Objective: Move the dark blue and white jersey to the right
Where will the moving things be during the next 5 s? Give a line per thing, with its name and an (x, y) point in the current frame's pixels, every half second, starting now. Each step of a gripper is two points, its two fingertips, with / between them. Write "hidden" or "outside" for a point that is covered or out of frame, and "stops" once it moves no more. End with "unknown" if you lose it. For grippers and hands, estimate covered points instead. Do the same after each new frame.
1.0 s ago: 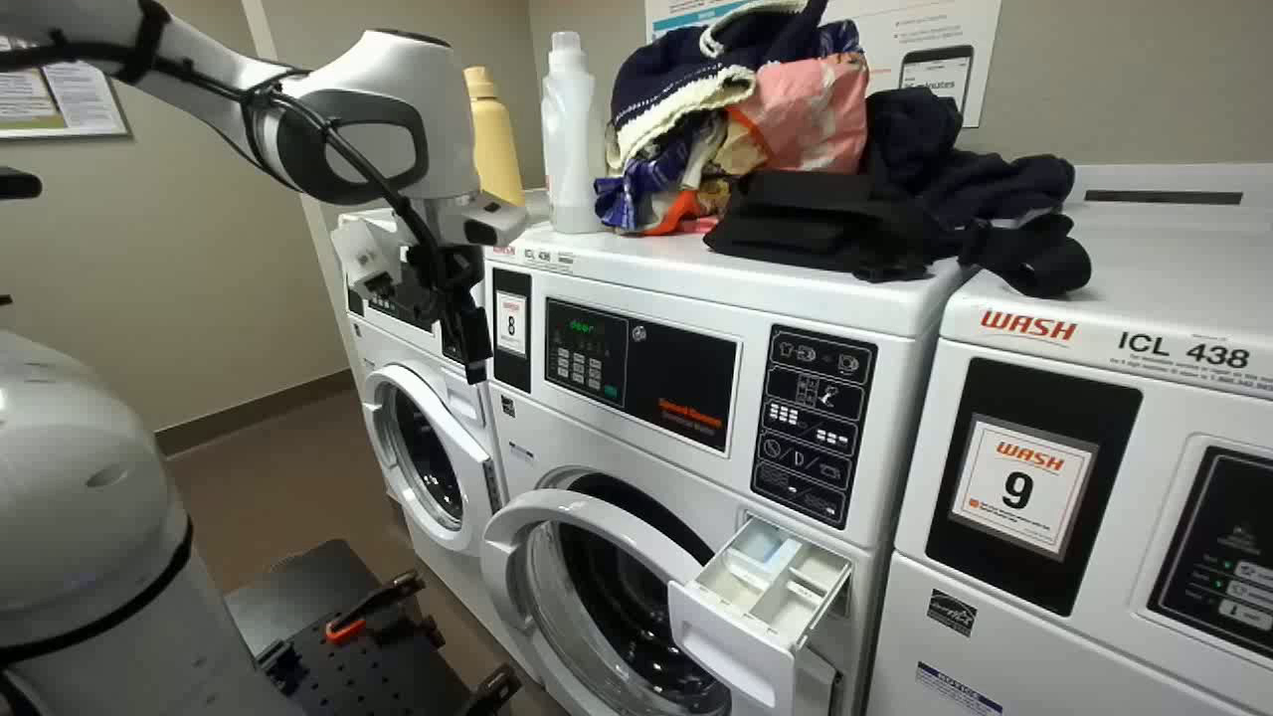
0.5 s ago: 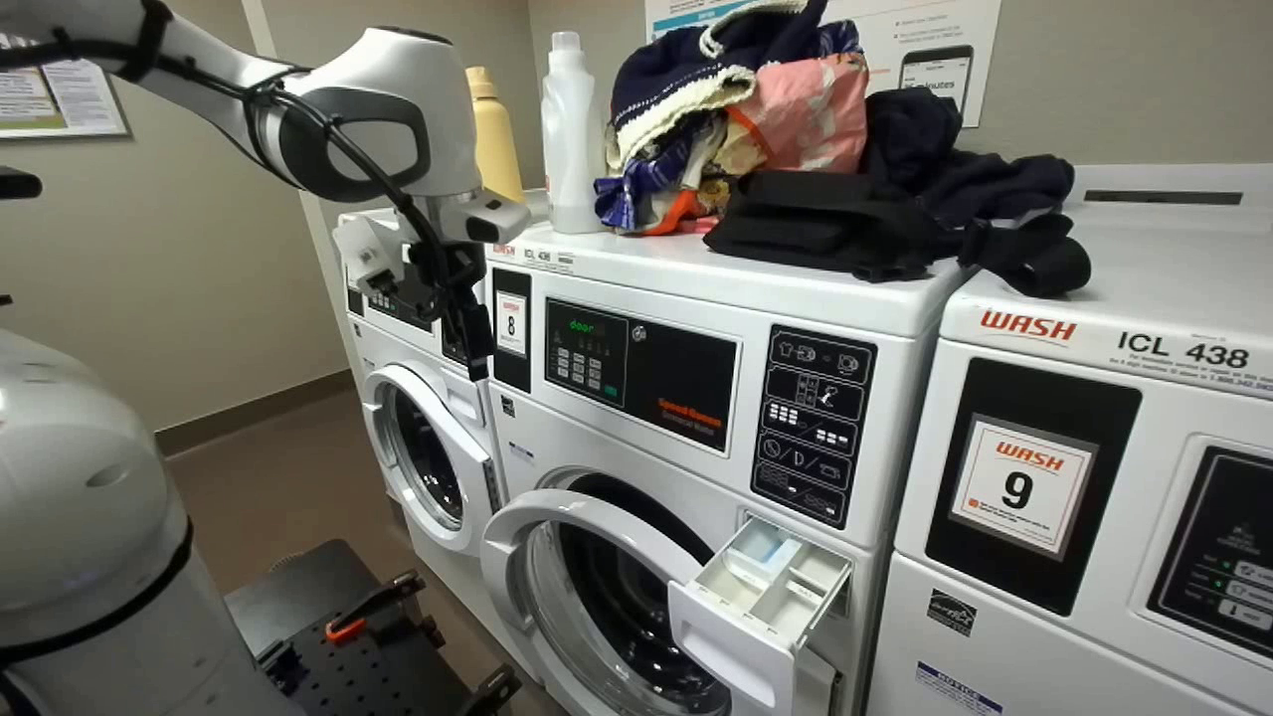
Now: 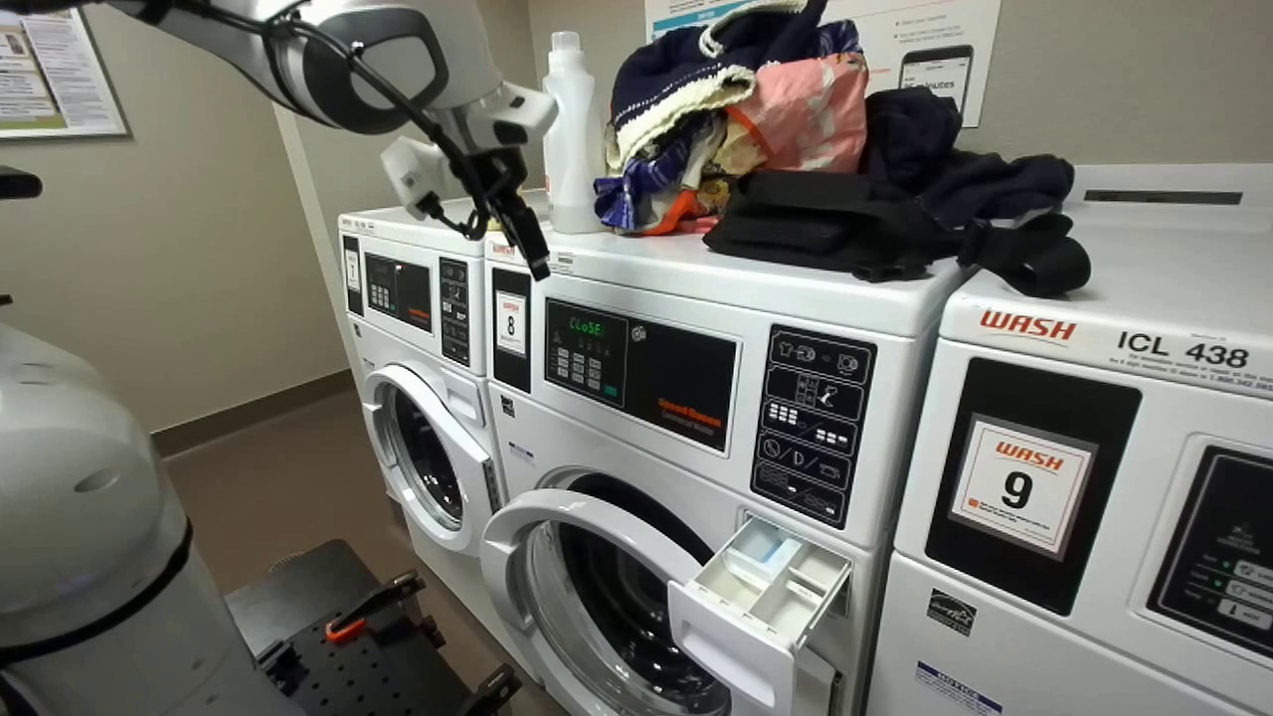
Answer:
dark blue and white knitted jersey: (706, 70) (706, 70) (706, 70) (706, 70) (706, 70) (707, 73) (710, 73) (713, 68) (721, 62) (760, 47) (815, 45)
gripper: (543, 277)/(517, 246) (608, 130)/(582, 105) (650, 32)/(624, 11) (688, 15)/outside (705, 59)/(684, 37) (707, 84)/(692, 62) (716, 76)/(711, 67) (717, 70)/(716, 68) (736, 14)/(736, 11) outside outside

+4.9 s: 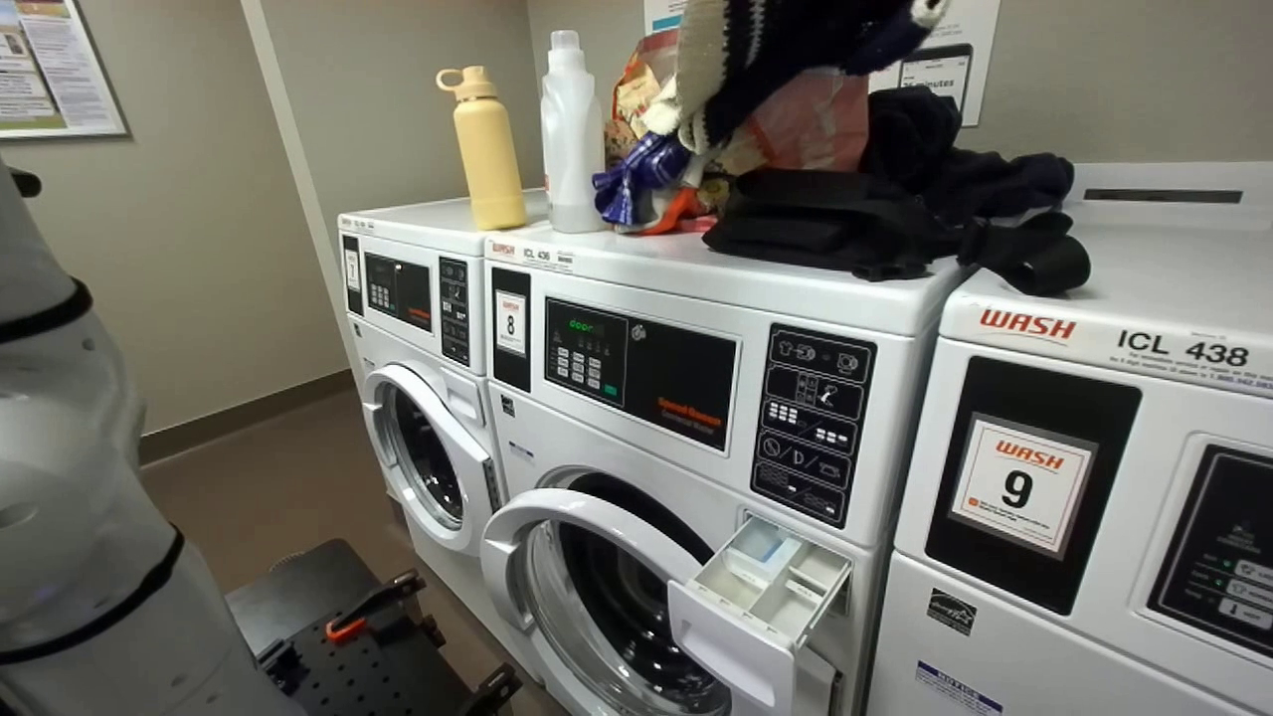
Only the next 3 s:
dark blue and white knitted jersey: (788, 36) (890, 69) (908, 98) (905, 126) (901, 153) stops
blue plaid garment: (654, 165) (669, 142) stops

